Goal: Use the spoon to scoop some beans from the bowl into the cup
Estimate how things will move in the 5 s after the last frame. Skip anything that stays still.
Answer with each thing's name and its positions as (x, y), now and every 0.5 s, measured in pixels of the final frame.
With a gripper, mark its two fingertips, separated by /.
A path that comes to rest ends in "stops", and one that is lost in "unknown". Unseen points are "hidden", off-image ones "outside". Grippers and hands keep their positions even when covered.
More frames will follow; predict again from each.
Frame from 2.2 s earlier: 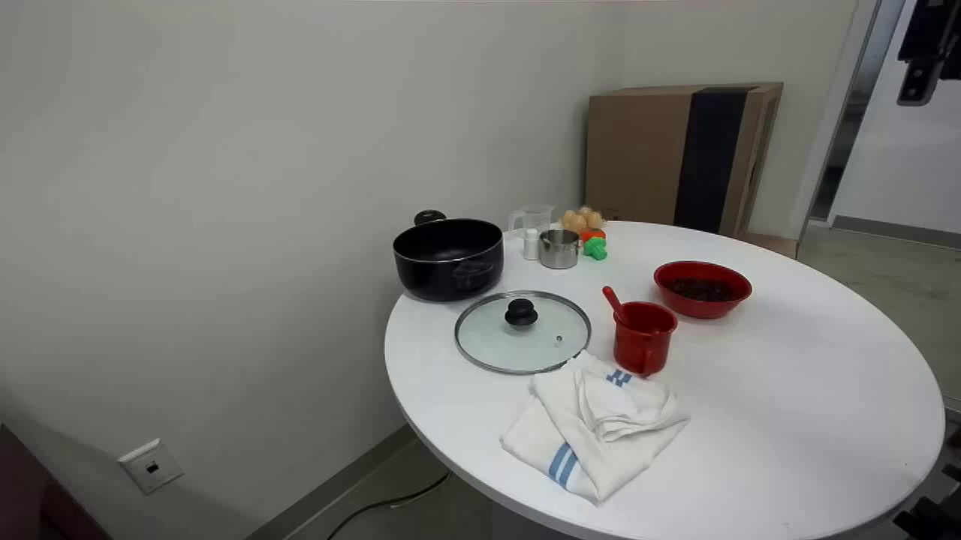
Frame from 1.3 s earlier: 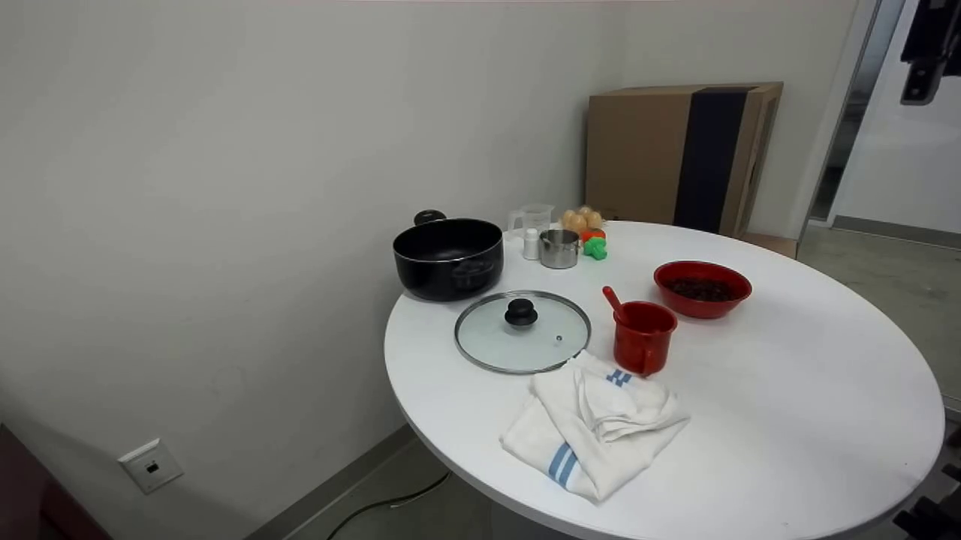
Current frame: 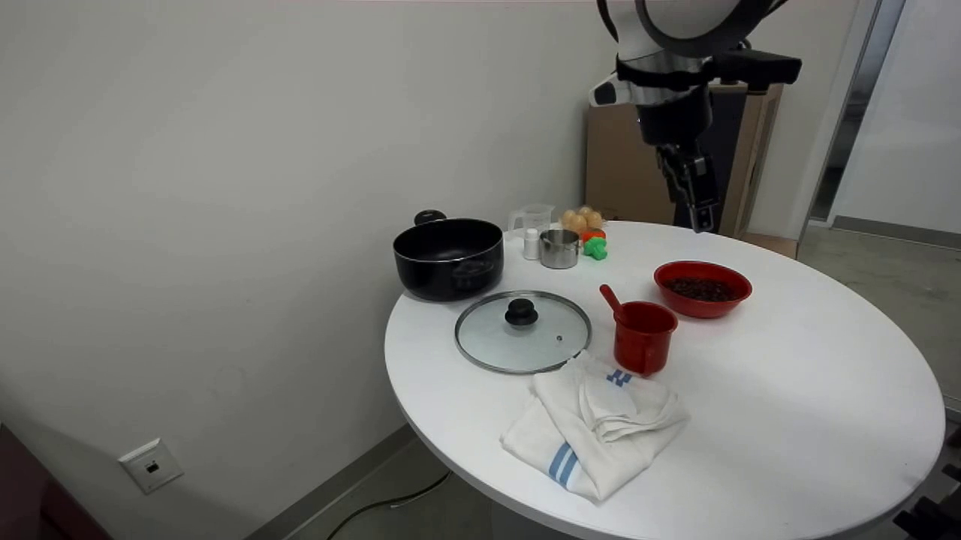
red-handled spoon: (628, 321) (628, 321) (628, 321) (628, 321) (628, 321) (626, 320) (639, 312) (655, 302) (663, 257) (668, 209) (665, 245)
red cup: (643, 337) (643, 337) (643, 337) (643, 337) (643, 337) (643, 337) (651, 337) (662, 336) stops
gripper: (678, 200)/(702, 228) (647, 227)/(692, 250) (623, 263)/(678, 281) (600, 281)/(650, 297) (583, 290)/(631, 307) (590, 300)/(620, 312) (604, 303)/(615, 307) (628, 283)/(639, 287) (631, 214)/(640, 218) (647, 176)/(653, 180) (643, 216)/(649, 218)

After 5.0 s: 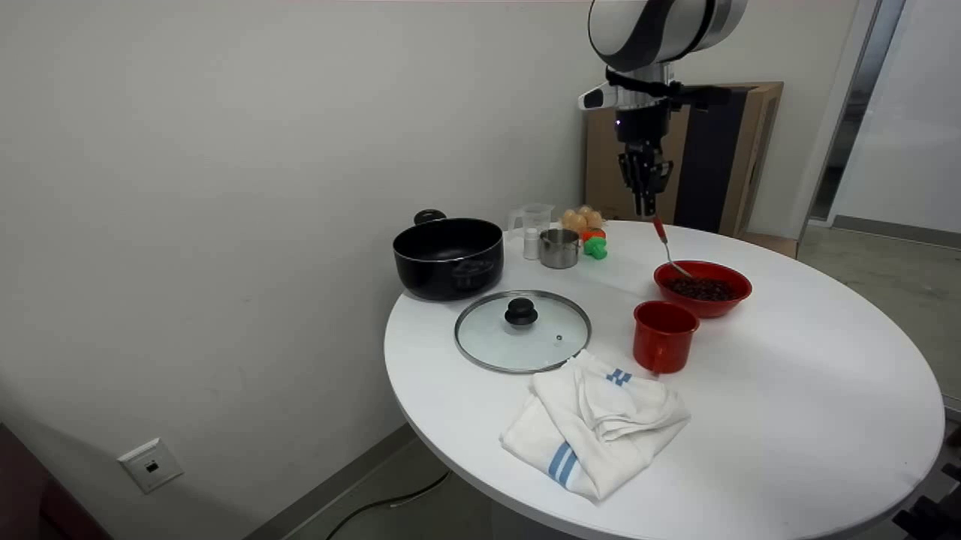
red-handled spoon: (665, 245) (674, 261) (682, 269) (689, 271) (698, 272) (706, 271) (708, 261) (710, 248) (701, 235) (694, 224) (705, 235)
red bowl of beans: (703, 289) (703, 289) (704, 290) (707, 291) (714, 291) (722, 291) stops
gripper: (643, 216)/(649, 218) (656, 243)/(661, 245) (661, 260)/(666, 263) (666, 257)/(669, 260) (673, 256)/(676, 261) (677, 260)/(681, 264) (677, 253)/(680, 257) (669, 234)/(672, 238) (650, 223)/(654, 226) (647, 214)/(653, 218) (657, 226)/(666, 229)

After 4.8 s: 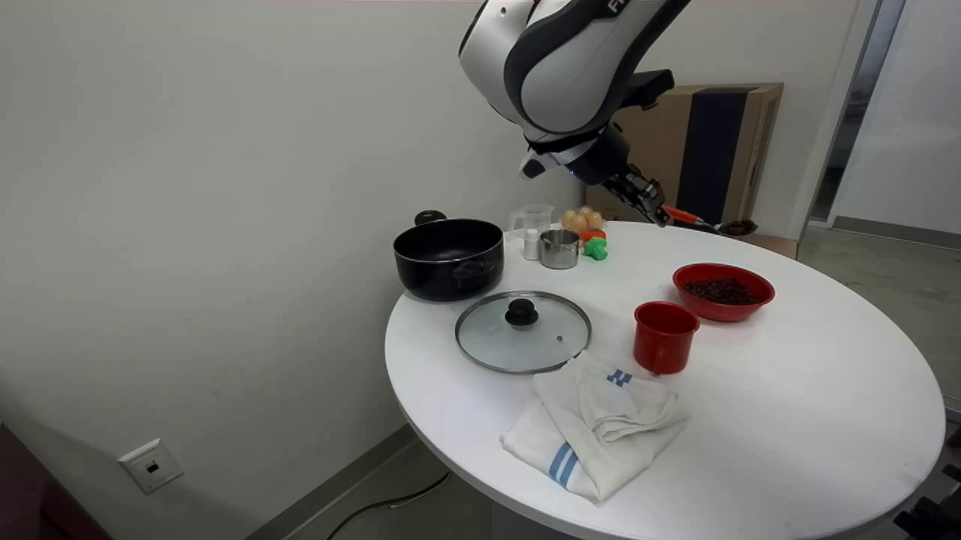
red-handled spoon: (707, 225) (702, 250) (698, 266) (671, 270) (645, 275) (640, 282) (651, 289) (658, 290) (655, 295) (650, 294) (644, 292)
gripper: (656, 217)/(664, 220) (652, 244)/(663, 248) (648, 264)/(661, 267) (626, 270)/(639, 273) (600, 274)/(614, 276) (598, 279)/(611, 281) (611, 284)/(625, 285) (621, 281)/(635, 282) (617, 286)/(631, 287) (614, 286)/(628, 287) (612, 275)/(625, 275)

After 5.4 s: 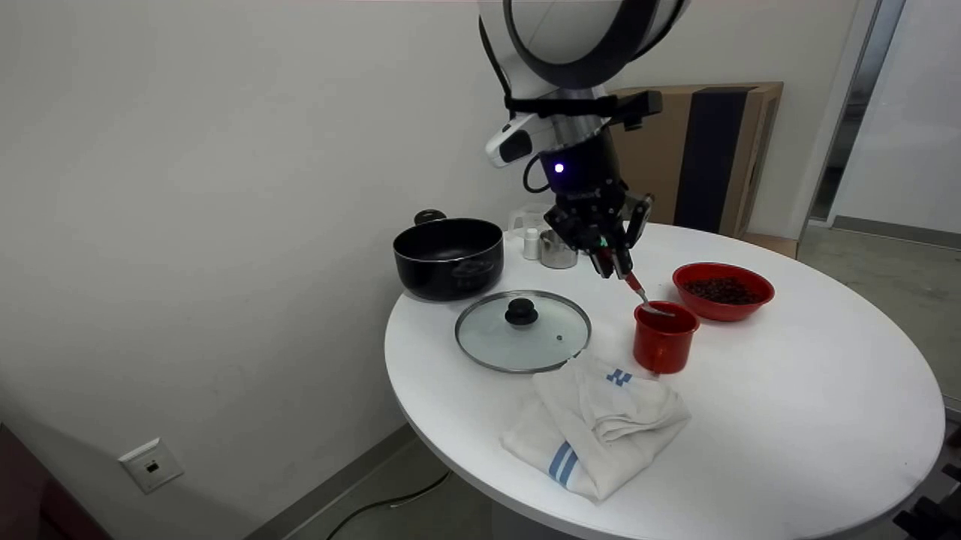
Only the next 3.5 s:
red-handled spoon: (640, 291) (640, 292) (645, 274) (666, 242) (675, 252) (684, 264) (688, 282) (689, 287)
gripper: (609, 275)/(623, 275) (612, 276)/(627, 276) (610, 258)/(624, 258) (647, 212)/(659, 213) (673, 217)/(682, 219) (656, 248)/(664, 250) (666, 269)/(673, 271) (670, 271)/(691, 278)

